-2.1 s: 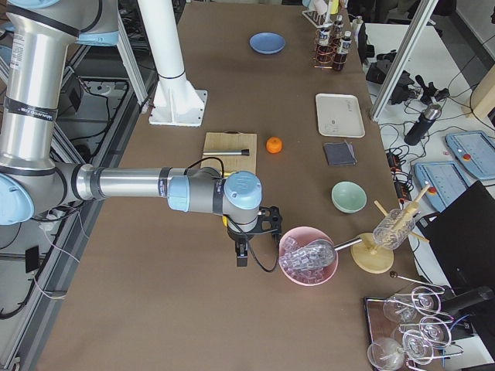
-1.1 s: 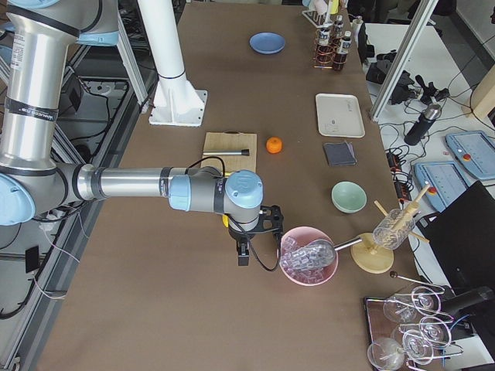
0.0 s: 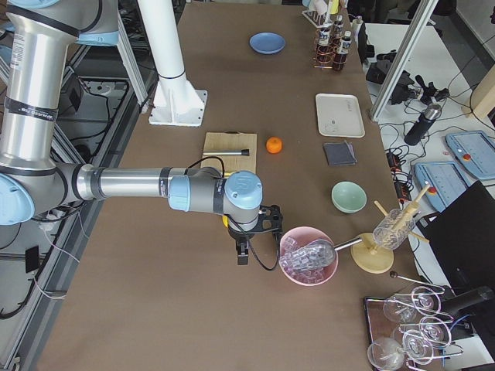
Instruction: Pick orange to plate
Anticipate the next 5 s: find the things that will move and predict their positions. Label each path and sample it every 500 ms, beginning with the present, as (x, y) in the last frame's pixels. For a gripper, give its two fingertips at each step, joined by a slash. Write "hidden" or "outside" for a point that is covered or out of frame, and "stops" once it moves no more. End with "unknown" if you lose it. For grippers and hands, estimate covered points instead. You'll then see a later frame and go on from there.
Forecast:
blue plate: (268, 43) (268, 43) (268, 43) (268, 43) (268, 43) (268, 43) (267, 43) (266, 43) (266, 56) (265, 70) (265, 84)
left gripper: (243, 264)/(243, 253) (242, 264)/(242, 253) (245, 261)/(245, 250) (248, 259)/(248, 247) (251, 256)/(251, 245) (254, 254)/(254, 242) (256, 252)/(256, 240) (257, 249)/(257, 238) (265, 220)/(264, 210) (273, 186)/(272, 178) (281, 153)/(280, 146)
right gripper: outside outside outside outside outside (269, 36)/(269, 32) (268, 36)/(268, 33) (266, 37)/(266, 35) (265, 49)/(265, 47) (264, 63)/(264, 61) (263, 77)/(263, 74)

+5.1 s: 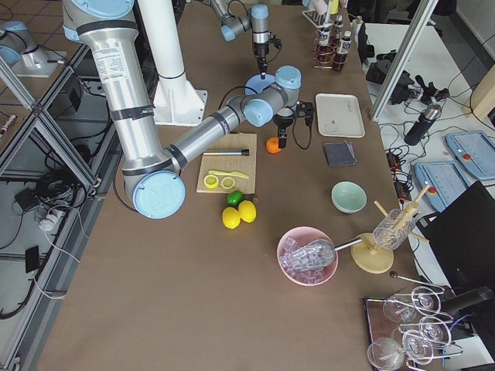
blue plate: (265, 87) (258, 99) (257, 106) stops
orange fruit: (274, 145) (274, 145) (274, 146) (272, 137) (268, 120) (263, 104) (258, 106) (254, 108) stops
left gripper: (282, 148)/(282, 141) (275, 145)/(274, 138) (275, 151)/(274, 143) (273, 145)/(272, 136) (267, 128)/(268, 119) (262, 111)/(263, 104) (257, 113)/(259, 106) (253, 115)/(254, 107) (253, 113)/(254, 105) (266, 144)/(266, 135) (282, 184)/(281, 174)
right gripper: (263, 79)/(263, 77) (255, 91)/(255, 88) (254, 96)/(254, 93) (258, 92)/(258, 89) (267, 80)/(267, 77) (275, 69)/(275, 66) (276, 68)/(276, 64) (277, 66)/(277, 62) (279, 65)/(278, 61) outside outside

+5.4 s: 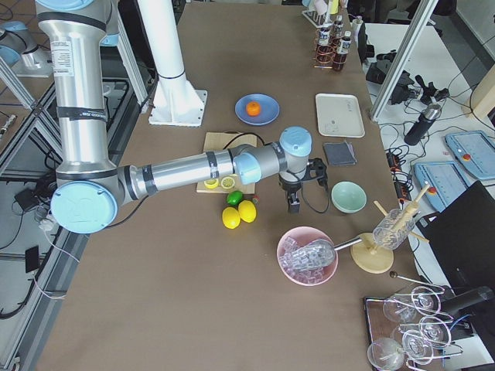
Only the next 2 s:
left gripper: (294, 213)/(292, 202) (279, 250)/(278, 239) (271, 261)/(270, 249) (263, 272)/(262, 259) (262, 272)/(261, 260)

